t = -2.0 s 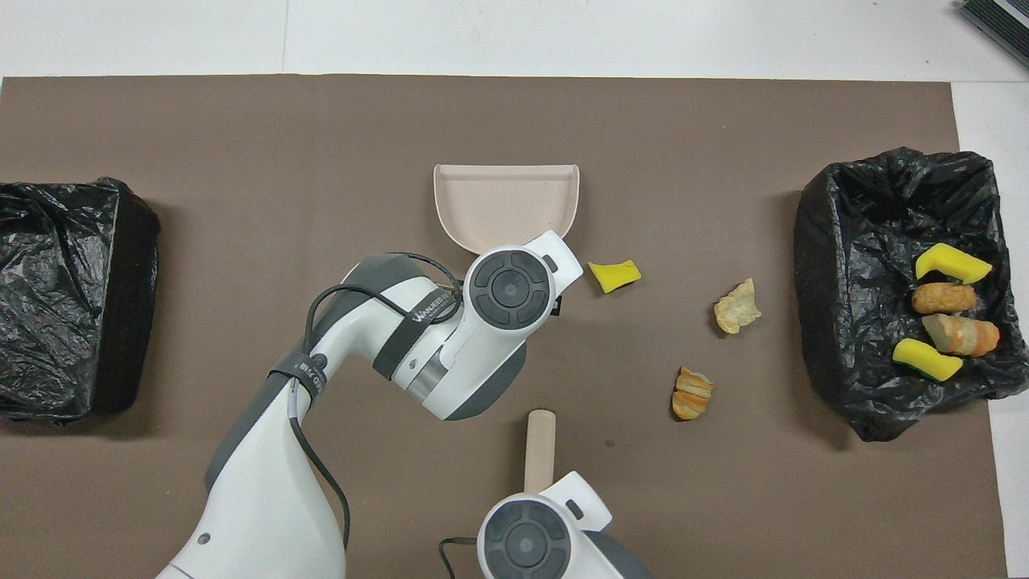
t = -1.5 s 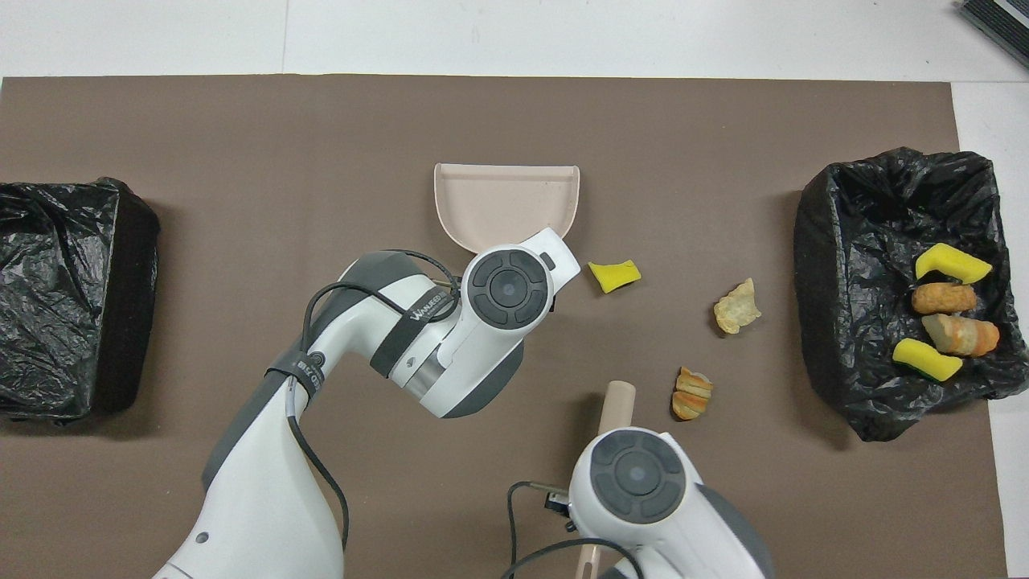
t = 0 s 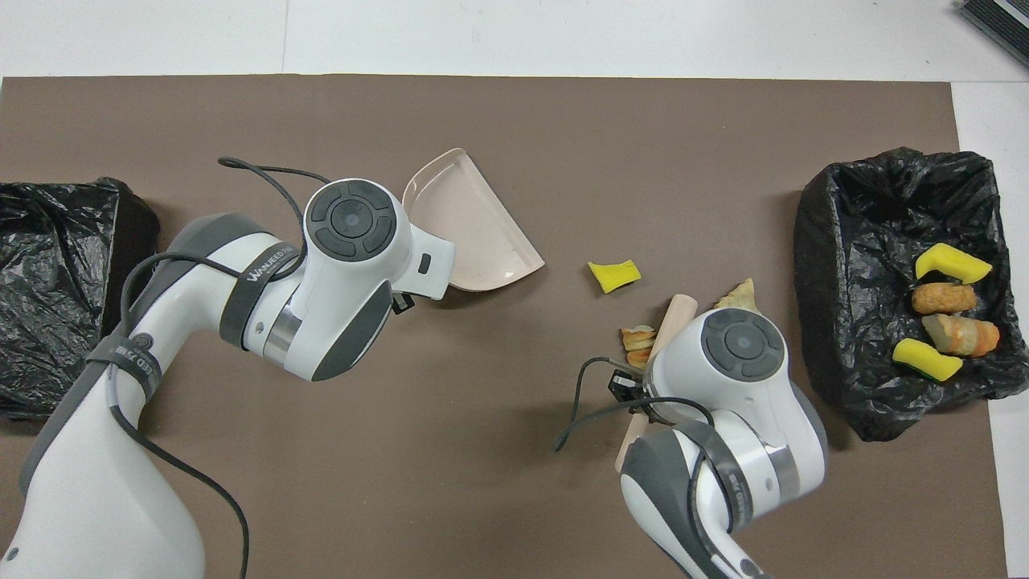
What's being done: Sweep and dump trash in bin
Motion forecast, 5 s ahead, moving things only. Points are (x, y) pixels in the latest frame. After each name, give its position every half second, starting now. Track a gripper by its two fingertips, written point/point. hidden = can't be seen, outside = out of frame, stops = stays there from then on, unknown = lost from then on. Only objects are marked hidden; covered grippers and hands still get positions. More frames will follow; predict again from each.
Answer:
beige dustpan: (460, 232) (467, 258) (471, 271) (479, 287) (482, 294) (482, 294) (482, 294) (482, 294) (482, 294) (478, 299) (448, 283)
beige hand brush: (653, 383) (601, 347) (571, 328) (629, 324) (738, 341) (770, 361) (690, 352) (608, 343) (561, 329) (590, 335) (566, 370)
yellow and green sponge piece: (614, 275) (571, 264) (542, 258) (496, 258) (479, 259) (479, 259) (479, 259) (479, 259) (478, 262) (478, 264) (450, 247)
small striped croissant: (640, 346) (584, 313) (550, 297) (500, 307) (481, 312) (481, 312) (481, 312) (481, 312) (479, 313) (476, 317) (444, 300)
pale yellow food scrap: (736, 306) (736, 306) (736, 306) hidden (736, 306) (734, 304) (653, 293) (569, 289) (520, 288) (517, 292) (487, 280)
robot's left gripper: (390, 280)/(380, 262) (393, 301)/(387, 283) (404, 325)/(399, 306) (403, 324)/(398, 305) (403, 323)/(399, 304) (404, 323)/(400, 304) (404, 323)/(400, 304) (403, 324)/(400, 305) (404, 324)/(400, 305) (396, 318)/(394, 298) (352, 296)/(351, 276)
robot's right gripper: (651, 416)/(636, 409) (607, 367)/(592, 364) (520, 339)/(504, 337) (606, 351)/(589, 348) (765, 373)/(746, 370) (789, 398)/(771, 396) (682, 377)/(666, 378) (571, 371)/(556, 373) (584, 360)/(568, 362) (609, 373)/(592, 375) (577, 414)/(559, 415)

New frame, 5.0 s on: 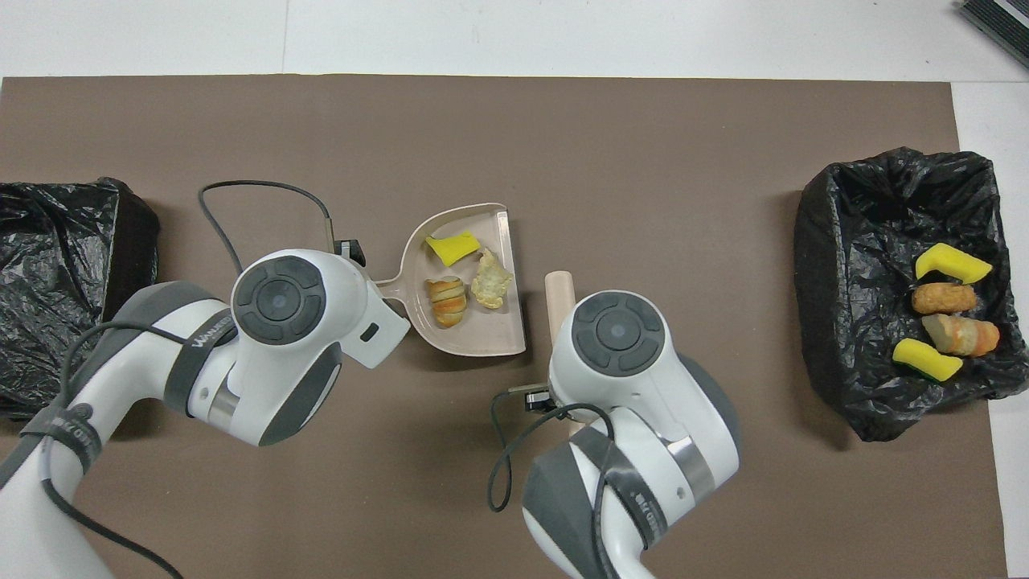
beige dustpan: (452, 283) (371, 274) (266, 266) (160, 258) (54, 249) (10, 273) hidden (42, 299) (118, 271) (220, 237) (357, 222)
beige hand brush: (569, 367) (498, 452) (495, 464) (494, 473) (494, 482) stops
yellow and green sponge piece: (453, 248) (378, 235) (262, 228) (146, 221) (29, 214) hidden hidden hidden hidden hidden hidden
small striped croissant: (447, 301) (367, 293) (257, 289) (147, 285) (37, 281) hidden (88, 285) hidden (88, 285) hidden hidden
pale yellow food scrap: (490, 280) (415, 278) (304, 267) (191, 255) (79, 243) (10, 278) (39, 314) hidden (50, 320) hidden hidden
robot's left gripper: (356, 297)/(354, 276) (266, 285)/(266, 262) (99, 282)/(93, 258) outside outside outside outside outside outside (213, 298)/(194, 282) (422, 301)/(401, 297)
robot's right gripper: (579, 411)/(561, 412) (513, 492)/(495, 494) (502, 516)/(482, 517) (548, 484)/(482, 480) (660, 388)/(584, 382) (807, 314)/(727, 316) (933, 278)/(847, 285) (971, 275)/(884, 277) (983, 274)/(895, 275) (1009, 274)/(920, 271) (1012, 273)/(921, 272)

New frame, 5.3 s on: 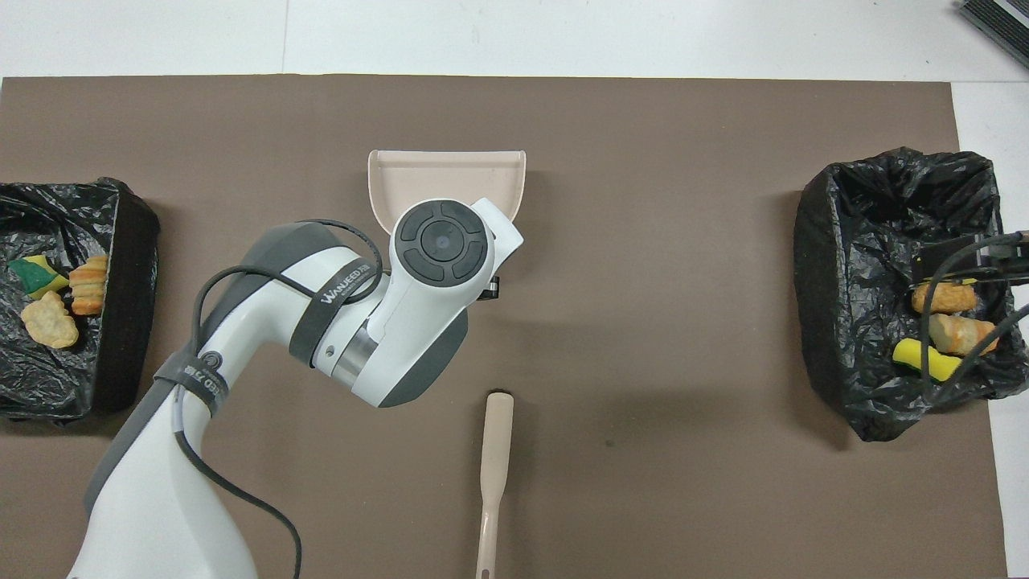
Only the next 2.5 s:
beige dustpan: (447, 219) (473, 225) (487, 238) stops
robot's left gripper: (461, 283)/(440, 282) (485, 296)/(465, 295) (498, 306)/(463, 303) (410, 265)/(344, 258) (260, 256)/(176, 246) (85, 282)/outside

